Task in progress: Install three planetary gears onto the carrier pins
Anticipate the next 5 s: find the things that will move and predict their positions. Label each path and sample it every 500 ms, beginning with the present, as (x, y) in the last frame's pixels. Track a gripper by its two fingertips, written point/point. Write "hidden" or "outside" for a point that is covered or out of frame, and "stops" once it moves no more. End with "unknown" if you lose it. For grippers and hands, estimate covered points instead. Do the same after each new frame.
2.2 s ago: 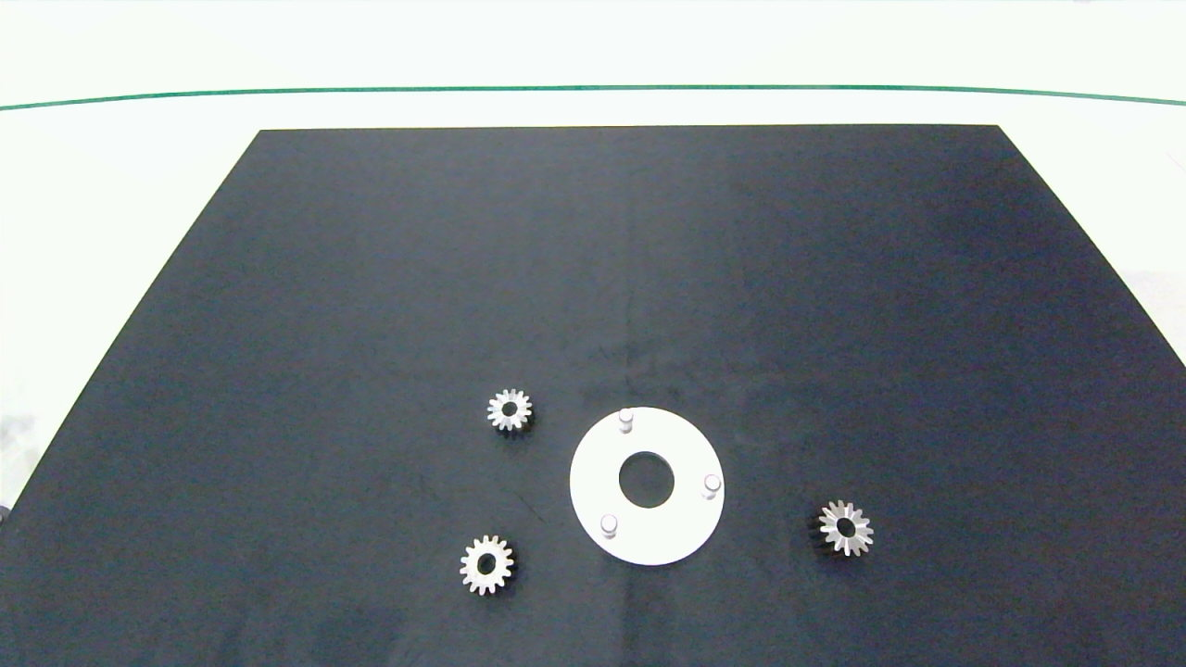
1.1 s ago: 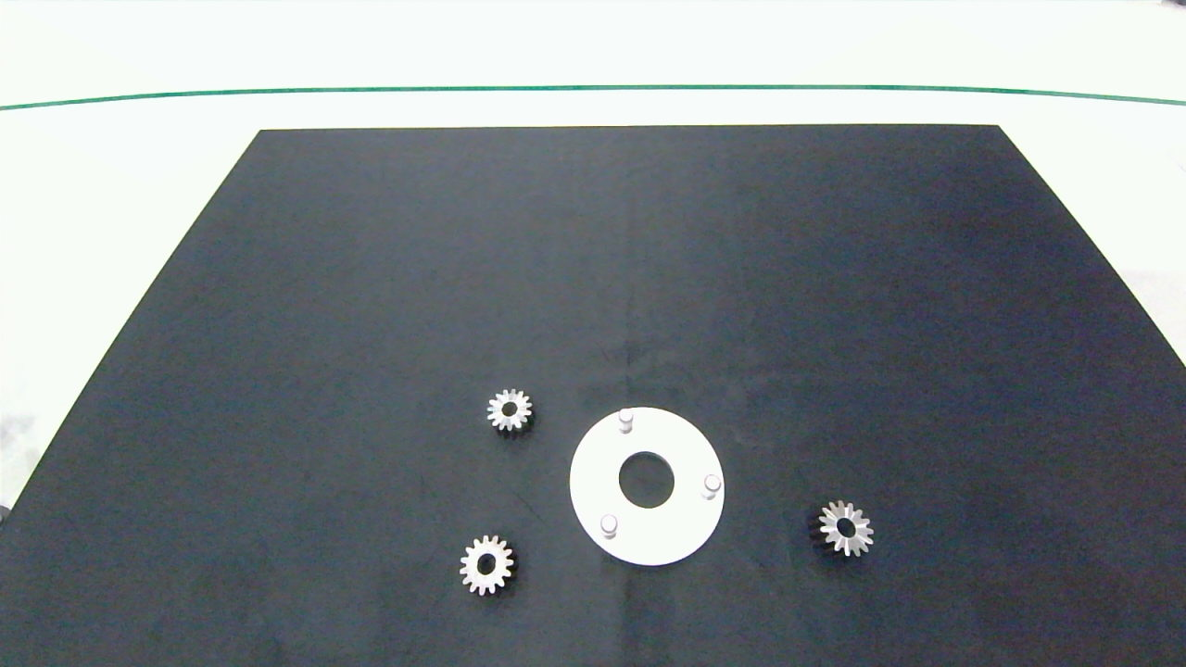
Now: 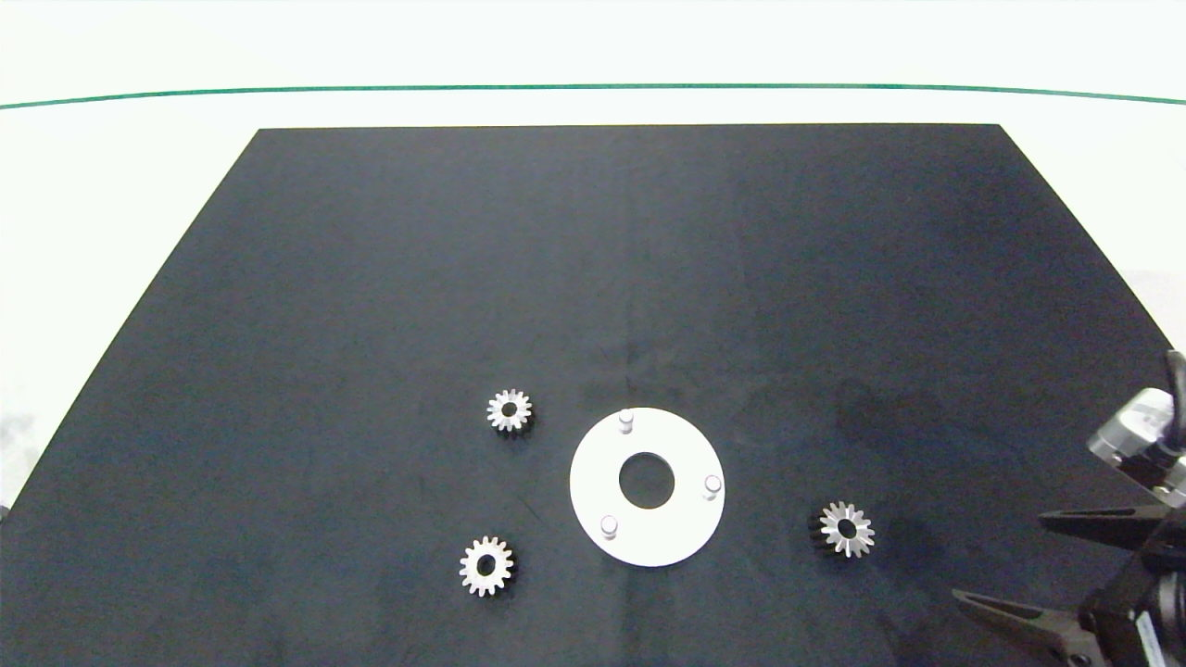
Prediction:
robot's right gripper: (963, 590)/(1049, 517) (889, 602)/(970, 524) (856, 578)/(938, 507) (821, 566)/(901, 499) (812, 559)/(881, 503) (812, 541)/(868, 497) (818, 539)/(862, 504) (822, 534)/(854, 510) (829, 530)/(848, 514) (840, 528)/(851, 519) (851, 517)/(862, 508)

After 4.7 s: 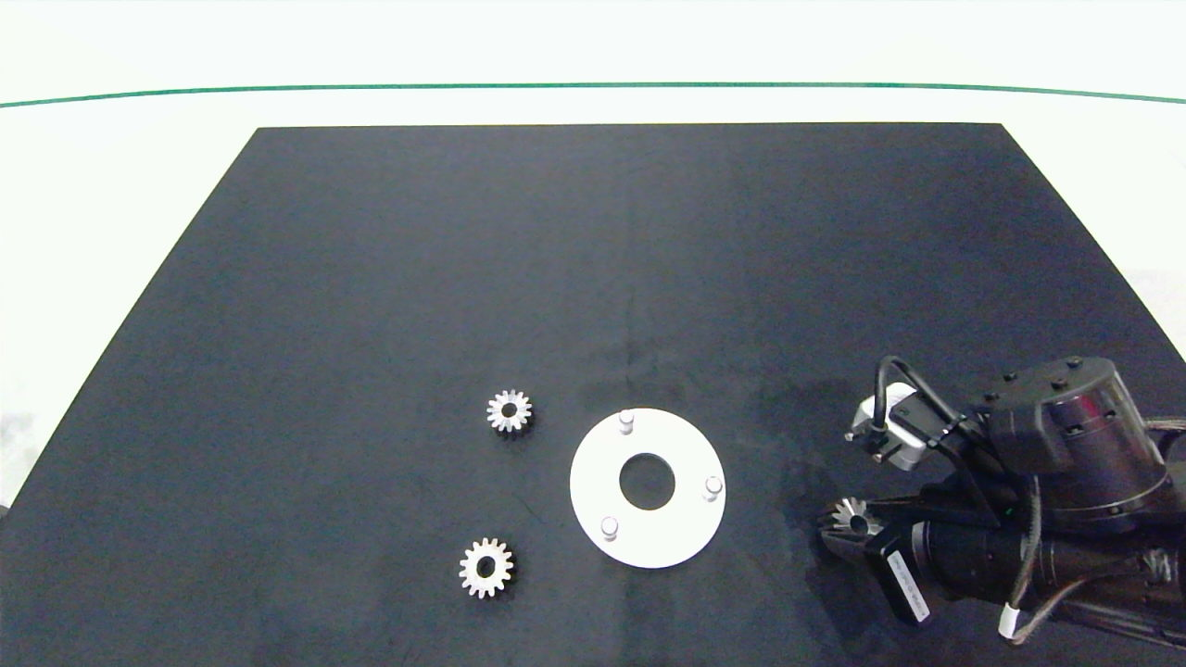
small silver gear: (854, 521) (828, 505) (801, 490) (776, 477) (753, 474) (733, 474) (723, 477) stops
robot's right gripper: (844, 521)/(856, 512) (844, 517)/(856, 508) (818, 484)/(830, 473) (767, 480)/(778, 469) (749, 466)/(760, 455) (728, 477)/(739, 465) (721, 480)/(732, 468) (718, 479)/(729, 468) stops

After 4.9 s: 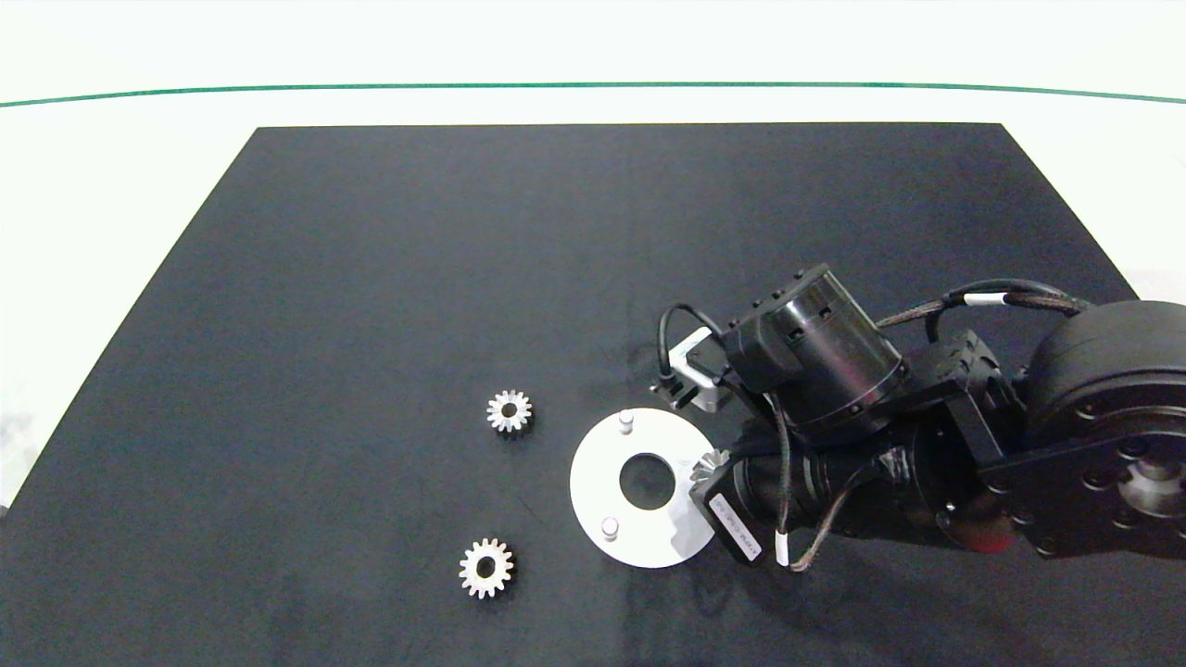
robot's left gripper: outside outside outside outside outside outside outside (95, 607)/outside (234, 621)/outside (275, 578)/outside (311, 546)/outside
robot's right gripper: (711, 474)/(723, 463) (713, 472)/(724, 462) (712, 474)/(723, 464) (677, 509)/(756, 434) (690, 504)/(772, 428) (1006, 475)/(1123, 403) outside outside outside outside outside

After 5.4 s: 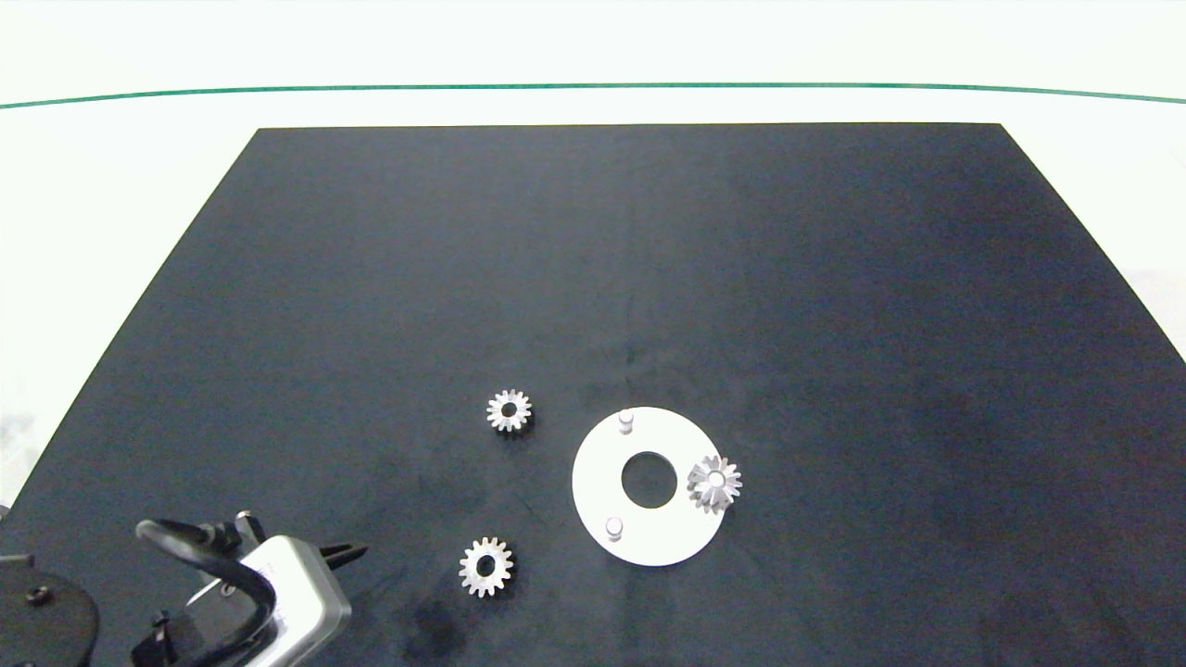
robot's left gripper: (365, 558)/outside (425, 571)/outside (466, 555)/outside (458, 557)/outside (455, 524)/(530, 640) (456, 535)/(529, 649) (462, 539)/(533, 652) (470, 542)/(535, 651) (475, 541)/(531, 632) (481, 552)/(525, 625) (487, 559)/(520, 616)

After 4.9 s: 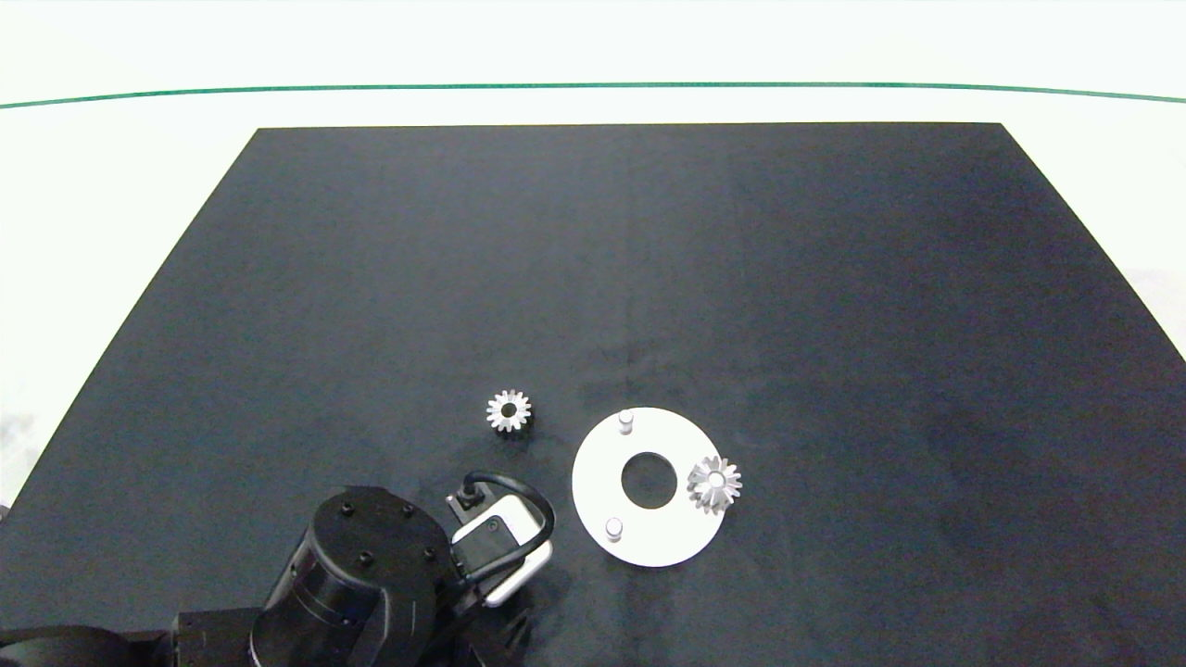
small silver gear: hidden (497, 589) (498, 591) (498, 593) (498, 597) (529, 591) (582, 569) (595, 569) (567, 566) (567, 565) hidden
robot's left gripper: (485, 557)/(521, 618) (490, 566)/(515, 609) (495, 574)/(510, 600) (500, 583)/(506, 593) (503, 590)/(505, 594) (537, 571)/(539, 575) (594, 560)/(597, 565) (599, 569)/(601, 574) (539, 499)/(609, 634) (533, 514)/(602, 648) (537, 516)/(607, 639)

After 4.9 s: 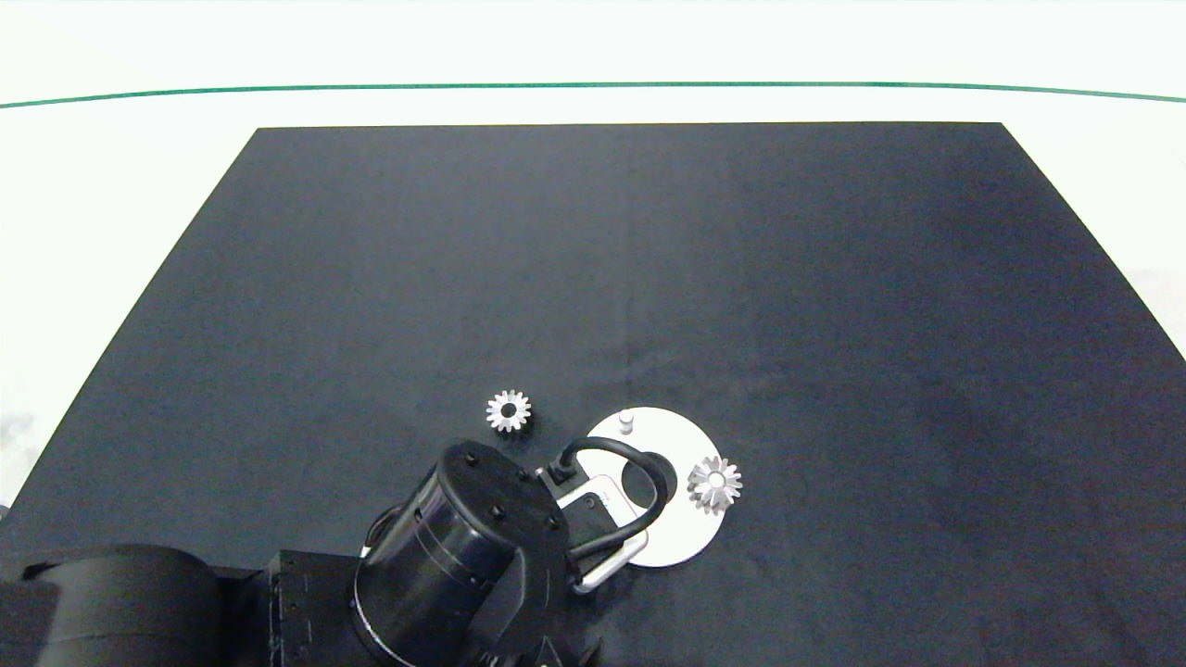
robot's left gripper: (530, 522)/(596, 649) (537, 526)/(607, 646) (531, 523)/(602, 639) (545, 516)/(617, 629) (553, 527)/(622, 640) (565, 532)/(623, 626) (571, 540)/(618, 617) (578, 549)/(613, 608) (583, 562)/(608, 604) (587, 570)/(601, 594) (590, 579)/(596, 588)

